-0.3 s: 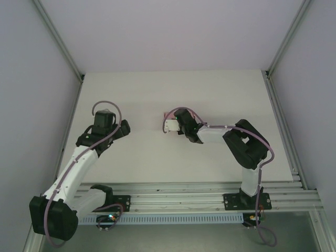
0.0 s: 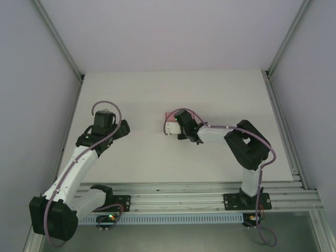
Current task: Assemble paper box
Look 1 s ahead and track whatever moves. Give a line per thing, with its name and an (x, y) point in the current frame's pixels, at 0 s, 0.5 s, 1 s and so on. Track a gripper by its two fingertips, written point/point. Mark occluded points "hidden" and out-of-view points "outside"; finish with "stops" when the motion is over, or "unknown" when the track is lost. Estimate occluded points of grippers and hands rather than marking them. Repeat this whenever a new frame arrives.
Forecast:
robot's left gripper: (104, 131)/(123, 124) (102, 126)/(121, 121) (94, 126)/(113, 123)
robot's right gripper: (180, 130)/(180, 115) (186, 122)/(196, 104) (219, 123)/(236, 119)

